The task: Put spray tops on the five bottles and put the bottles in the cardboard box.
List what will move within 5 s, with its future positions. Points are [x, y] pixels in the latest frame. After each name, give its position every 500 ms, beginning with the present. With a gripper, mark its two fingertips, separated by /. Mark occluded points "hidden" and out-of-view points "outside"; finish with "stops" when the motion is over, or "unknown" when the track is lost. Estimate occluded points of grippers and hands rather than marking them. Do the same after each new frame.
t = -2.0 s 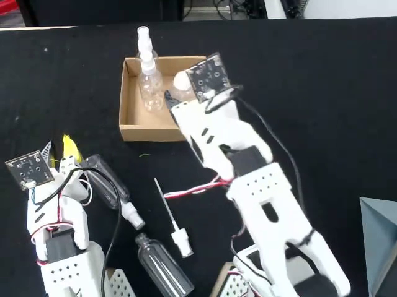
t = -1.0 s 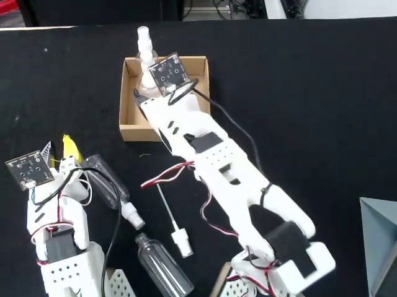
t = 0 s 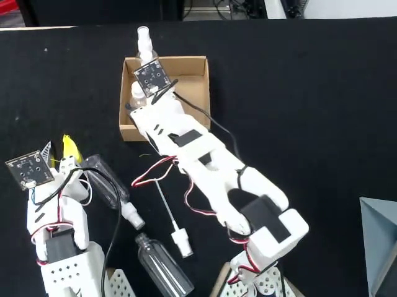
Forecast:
clear spray bottle: [143, 109] [143, 109] [143, 110] [141, 108] [141, 107] [141, 108] [143, 109] [146, 110] [150, 111] stops
right gripper: [127, 104]/[153, 93] [127, 105]/[153, 95] [127, 107]/[153, 96] [125, 104]/[151, 93] [125, 103]/[151, 93] [125, 104]/[151, 93] [127, 106]/[153, 95] [132, 110]/[158, 99] [136, 115]/[162, 103] [138, 119]/[164, 107] [139, 120]/[165, 107]

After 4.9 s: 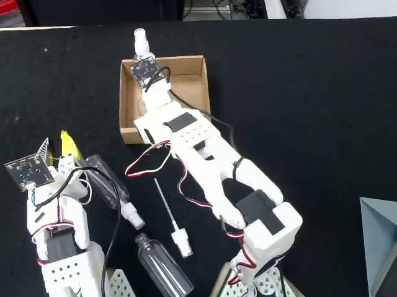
left gripper: [48, 137]/[63, 131] [48, 137]/[63, 131] [48, 137]/[63, 131] [48, 137]/[63, 131] [42, 139]/[56, 133] [39, 141]/[52, 133] [36, 142]/[49, 134] [33, 143]/[47, 134] [31, 144]/[44, 135] stops
right gripper: [139, 119]/[164, 107] [141, 124]/[169, 109] [143, 125]/[174, 109] [146, 125]/[177, 109] [156, 128]/[187, 113] [155, 165]/[185, 148] [151, 210]/[180, 191] [147, 250]/[174, 228] [145, 267]/[171, 244] [147, 273]/[171, 253] [150, 274]/[172, 257]

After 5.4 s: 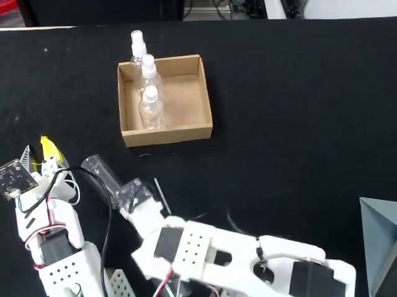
clear bottle without top: [163, 267] [183, 248] [199, 222] [210, 204] [212, 203] [212, 203] [214, 204] [215, 206] [219, 197] [226, 185] [234, 172]
left gripper: [29, 145]/[42, 136] [29, 145]/[42, 136] [29, 145]/[42, 136] [29, 145]/[42, 136] [29, 145]/[42, 136] [29, 145]/[42, 136] [29, 145]/[42, 136] [29, 145]/[42, 136] [29, 145]/[42, 136] [30, 144]/[43, 136] [34, 149]/[52, 139]
right gripper: [150, 272]/[172, 255] [168, 249]/[191, 232] [184, 221]/[209, 206] [195, 204]/[220, 190] [197, 204]/[222, 190] [198, 204]/[222, 190] [199, 206]/[223, 191] [200, 207]/[223, 193] [203, 197]/[228, 184] [209, 180]/[236, 168] [216, 164]/[245, 155]

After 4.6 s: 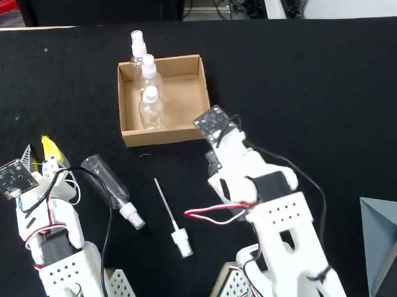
clear bottle without top: [228, 183] [236, 170] [253, 161] [257, 159] [262, 157] [265, 156] [270, 156] [274, 157] [282, 157] [291, 155] [292, 154]
left gripper: [30, 144]/[43, 136] [35, 150]/[55, 139] [65, 148]/[91, 140] [97, 158]/[122, 158] [114, 172]/[138, 176] [128, 184]/[149, 193] [150, 203]/[162, 219] [162, 222]/[167, 244] [169, 229]/[170, 253] [176, 230]/[176, 254] [183, 232]/[184, 252]
right gripper: [211, 176]/[238, 165] [218, 161]/[246, 152] [238, 150]/[268, 148] [243, 148]/[273, 148] [249, 145]/[279, 147] [252, 143]/[282, 146] [258, 143]/[288, 147] [262, 143]/[292, 148] [272, 142]/[301, 149] [282, 140]/[310, 150] [283, 139]/[311, 148]

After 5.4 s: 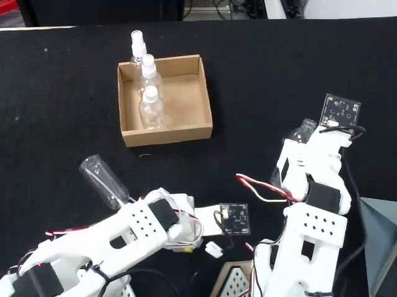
white spray top with tube: [166, 222] [164, 217] hidden hidden hidden hidden [161, 212] [160, 206] [162, 196] [167, 183] [174, 176]
clear spray bottle: [112, 190] [112, 190] [104, 196] [99, 200] [94, 203] [93, 205] [90, 207] stops
left gripper: [186, 236]/[189, 249] [185, 230]/[187, 241] [181, 218]/[185, 228] [184, 212]/[188, 223] [186, 207]/[191, 217] [189, 206]/[194, 215] [191, 204]/[196, 214] [194, 197]/[200, 207] [202, 182]/[208, 192] [211, 167]/[217, 177] [216, 158]/[223, 167]

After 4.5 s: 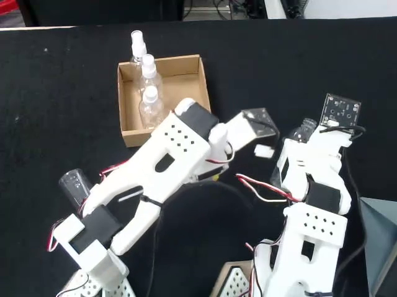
clear bottle without top: [292, 154] [292, 154] [288, 153] [281, 153] [275, 153] [272, 153] [271, 153] [259, 154] [247, 156] [240, 158] [231, 162]
white spray top with tube: [167, 183] [174, 176] hidden hidden hidden [171, 171] [181, 163] [176, 145] [161, 126] [152, 116] [149, 114]
left gripper: [211, 167]/[217, 177] [216, 158]/[223, 167] [216, 154]/[223, 164] [211, 155]/[219, 164] [207, 156]/[214, 164] [196, 147]/[204, 155] [193, 136]/[203, 142] [183, 115]/[192, 119] [159, 98]/[167, 101] [144, 88]/[151, 91] [133, 84]/[141, 87]
right gripper: [283, 139]/[311, 148] [283, 139]/[311, 148] [279, 137]/[307, 147] [270, 139]/[300, 146] [262, 140]/[293, 145] [257, 140]/[290, 144] [257, 140]/[289, 144] [244, 143]/[277, 143] [232, 147]/[264, 144] [224, 150]/[256, 145] [213, 155]/[244, 148]

